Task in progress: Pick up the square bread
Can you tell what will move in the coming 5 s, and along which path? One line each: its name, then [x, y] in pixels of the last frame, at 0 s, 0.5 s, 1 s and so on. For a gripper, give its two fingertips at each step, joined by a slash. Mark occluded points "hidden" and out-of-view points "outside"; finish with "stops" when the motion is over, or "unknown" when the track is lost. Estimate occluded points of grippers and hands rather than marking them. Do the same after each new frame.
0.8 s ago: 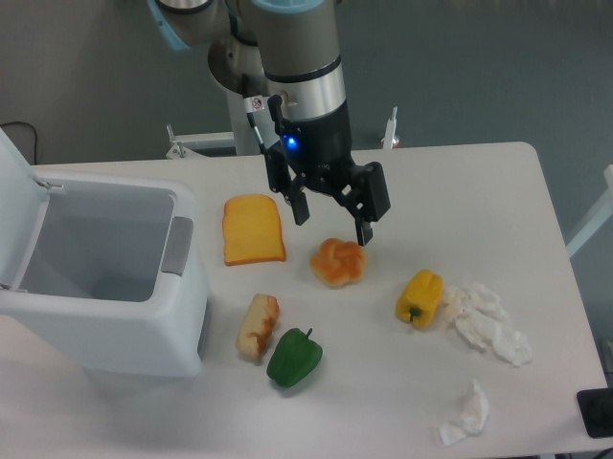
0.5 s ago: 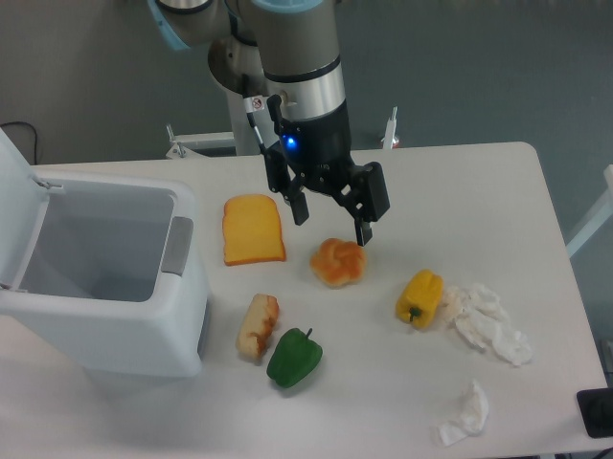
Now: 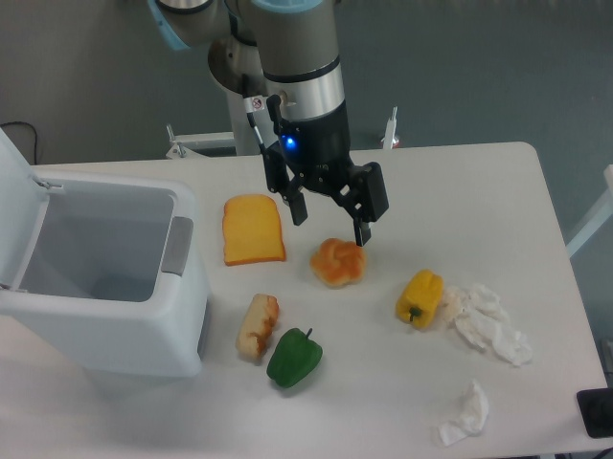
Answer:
gripper: [360, 239]/[302, 220] [360, 238]/[300, 222] [354, 263]/[295, 245] [335, 271]/[282, 250] [322, 275]/[272, 252] [306, 300]/[259, 274] [309, 307]/[263, 282] [302, 309]/[258, 283] [293, 311]/[249, 286] [286, 313]/[248, 289] [279, 313]/[246, 292]

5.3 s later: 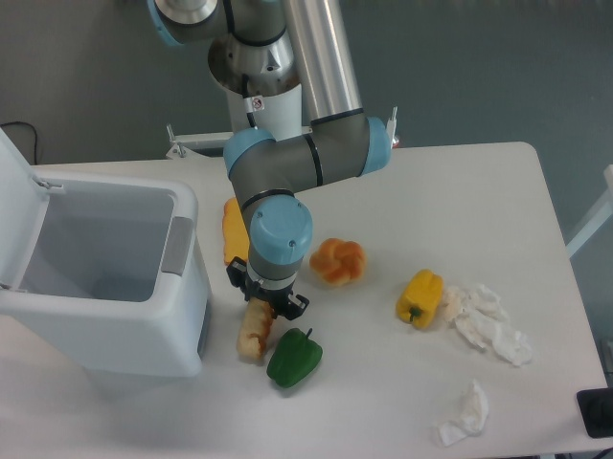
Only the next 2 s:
toasted bread piece: [256, 327] [259, 333] [272, 331] [295, 309] [320, 280]
gripper: [274, 313]/[252, 298] [277, 315]/[261, 304] [289, 316]/[274, 304] [326, 298]/[310, 285] [354, 258]/[339, 243]

